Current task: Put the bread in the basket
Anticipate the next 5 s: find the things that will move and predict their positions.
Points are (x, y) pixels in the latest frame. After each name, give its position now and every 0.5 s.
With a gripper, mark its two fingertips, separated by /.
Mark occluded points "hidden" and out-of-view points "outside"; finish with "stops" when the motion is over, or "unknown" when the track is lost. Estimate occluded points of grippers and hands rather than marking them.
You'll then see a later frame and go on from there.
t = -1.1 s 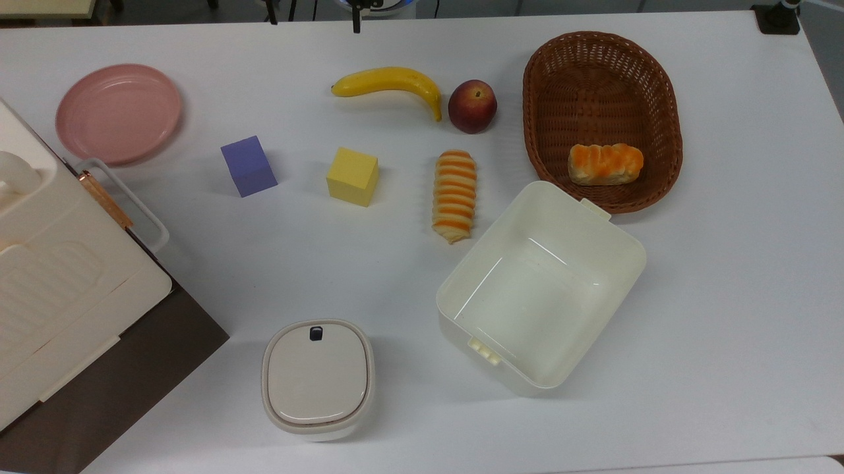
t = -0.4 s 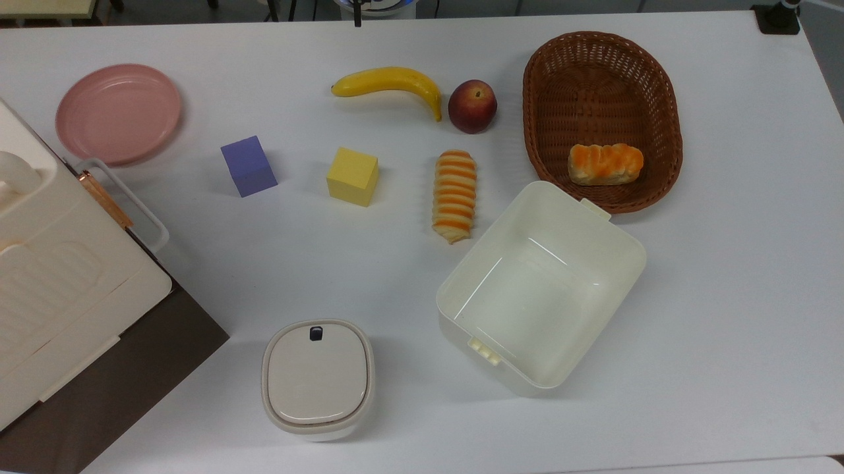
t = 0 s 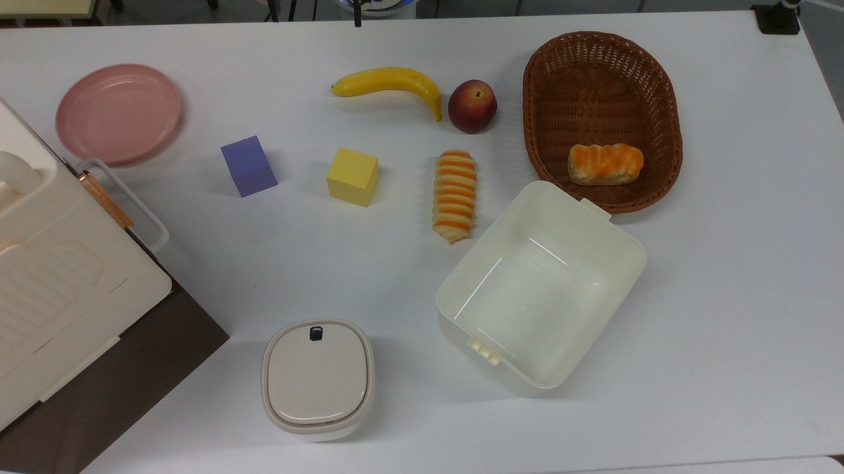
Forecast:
long striped bread: (454, 196) (454, 196) (454, 196) (454, 196) (454, 196) (454, 196) (454, 197) (453, 182) (482, 123) (567, 94) (595, 103)
gripper: (281, 18)/(355, 22) (284, 22)/(358, 26) (292, 39)/(365, 41) (318, 89)/(386, 88) (374, 147)/(435, 144) (421, 188)/(476, 185) (431, 201)/(481, 198) (440, 196)/(462, 195) (465, 130)/(490, 127) (565, 90)/(590, 83) (577, 78)/(623, 63)

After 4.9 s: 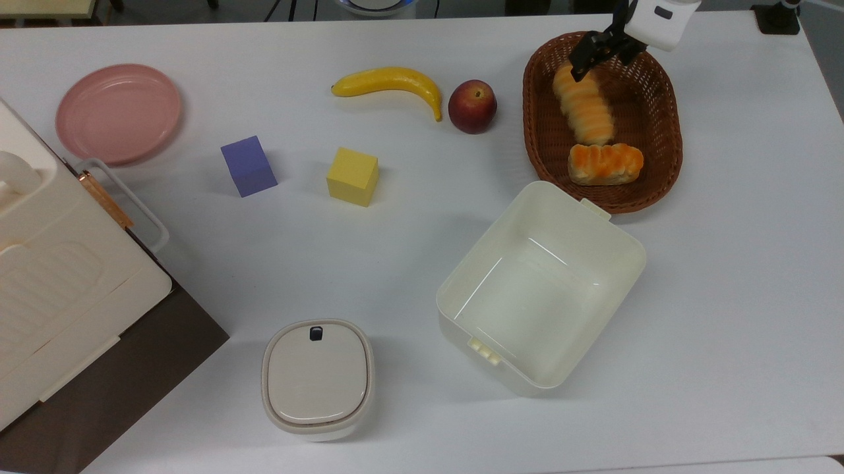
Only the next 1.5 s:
long striped bread: (584, 104) (625, 99) stops
gripper: (577, 79)/(618, 65) (562, 88)/(611, 75) (428, 112)/(490, 105) (285, 72)/(359, 78)

